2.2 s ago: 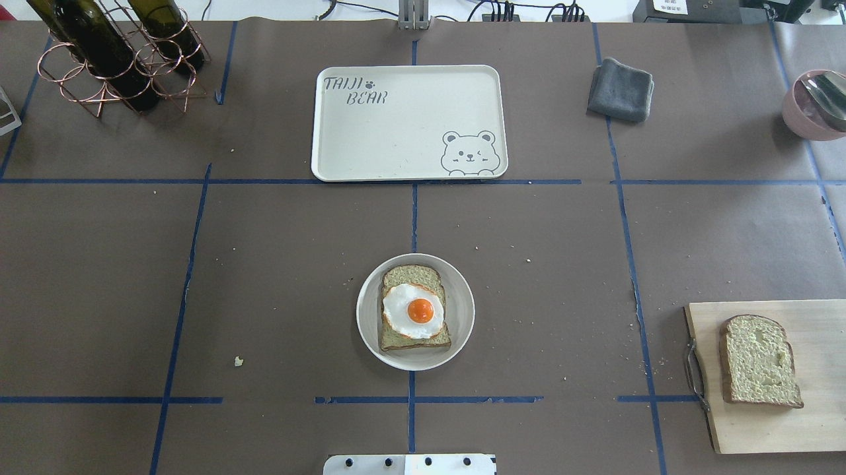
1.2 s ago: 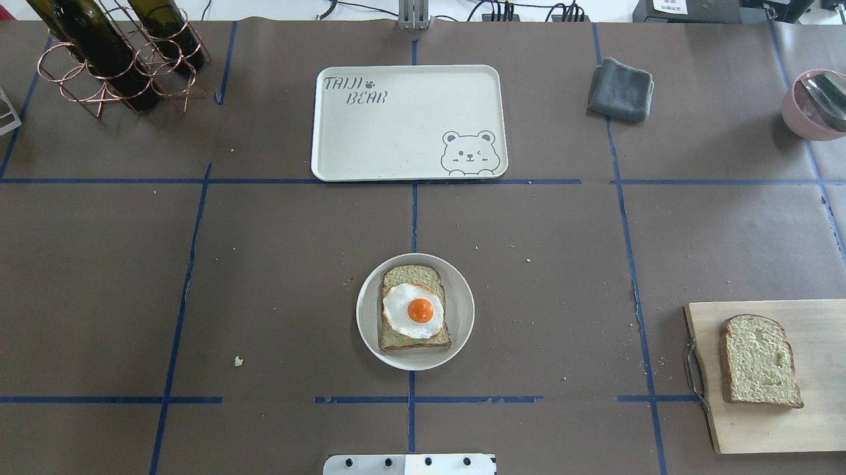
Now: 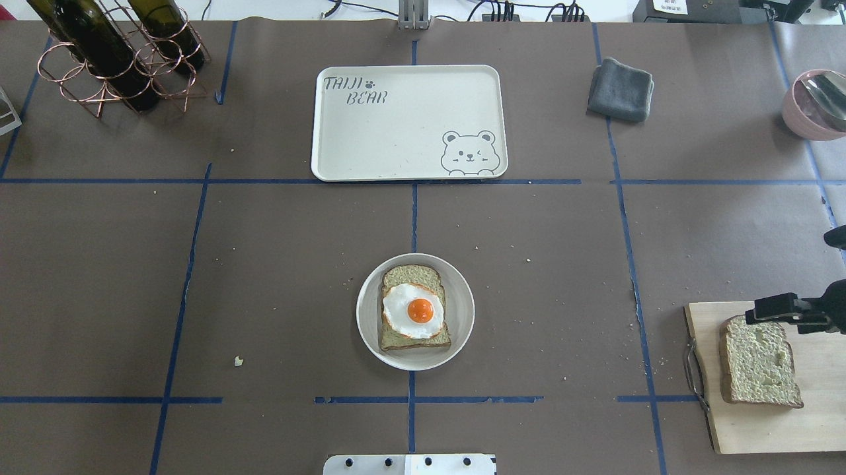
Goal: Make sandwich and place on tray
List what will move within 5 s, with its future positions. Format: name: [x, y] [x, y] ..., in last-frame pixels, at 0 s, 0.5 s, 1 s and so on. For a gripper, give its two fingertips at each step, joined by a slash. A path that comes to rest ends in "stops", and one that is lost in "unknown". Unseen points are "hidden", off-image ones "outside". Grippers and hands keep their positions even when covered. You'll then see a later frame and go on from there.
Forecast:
plain bread slice: [760, 362] [760, 362] [760, 362] [761, 361] [762, 359] [750, 349] [712, 332] [602, 295] [484, 279] [429, 295] [413, 303]
robot's right gripper: [750, 318]/[799, 327] [746, 351]/[790, 360] [771, 361]/[811, 370] [770, 353]/[803, 361] [781, 352]/[789, 354] [782, 345]/[786, 346] [745, 328]/[748, 329] [633, 282]/[636, 283] [506, 270]/[509, 271] [451, 291]/[454, 291] [439, 297]/[442, 297]

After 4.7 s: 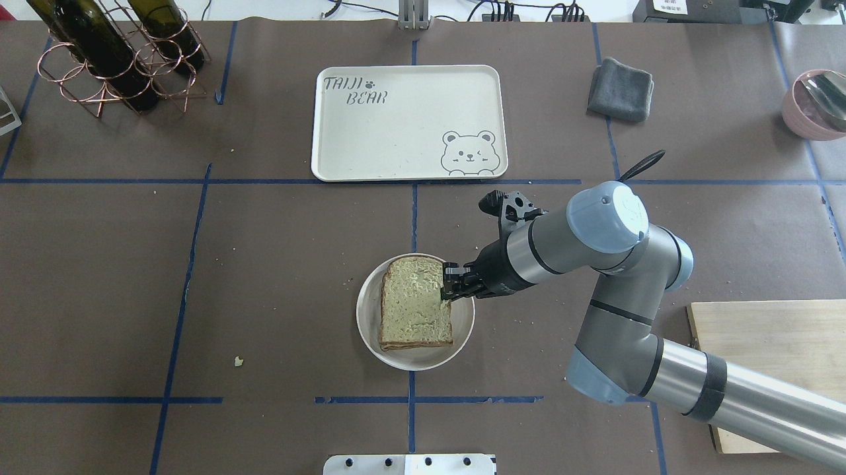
plain bread slice: [415, 302] [412, 303] [411, 303] [411, 303] [411, 303] [411, 303] [411, 303] [418, 299] [436, 289] [454, 278] [459, 196]
round white plate: [415, 311] [415, 311] [415, 311] [415, 311] [415, 311] [415, 311] [415, 311] [422, 307] [440, 297] [458, 286] [461, 202]
bread slice topped with egg: [414, 309] [414, 309] [414, 309] [414, 309] [414, 309] [414, 309] [414, 309] [421, 305] [439, 295] [457, 285] [462, 203]
robot's left gripper: outside outside outside [120, 235]/[155, 235] [308, 313]/[338, 307] [341, 318]/[357, 315] [355, 323]/[367, 321] [363, 325]/[374, 323] [371, 325]/[374, 324] [402, 313]/[404, 312] [419, 231]/[421, 230]
robot's right gripper: [444, 295]/[448, 296] [437, 298]/[443, 299] [433, 276]/[472, 283] [554, 237]/[596, 253] [654, 208]/[693, 233] [692, 209]/[731, 234] [703, 216]/[742, 240] [708, 220]/[747, 244] [708, 222]/[748, 245] [710, 225]/[750, 249] [719, 229]/[760, 254]

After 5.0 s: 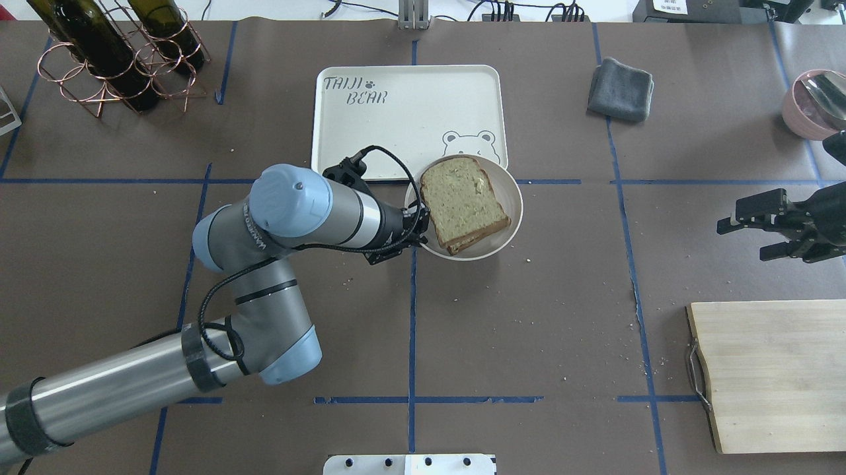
plain bread slice: [463, 202] [424, 135] [415, 115] stops
round white plate: [464, 207] [424, 142] [415, 122] stops
bread slice topped with egg: [465, 208] [426, 141] [416, 122] stops
robot's left gripper: [421, 240]/[423, 239] [393, 176]/[395, 174] [386, 159]/[388, 157] [378, 164]/[388, 153] [309, 199]/[325, 187] [157, 215]/[176, 215] outside outside outside outside outside
robot's right gripper: [719, 229]/[759, 253] [727, 228]/[767, 253] [731, 229]/[771, 254] [732, 229]/[772, 254] [764, 219]/[805, 244] [837, 208]/outside outside outside outside outside outside

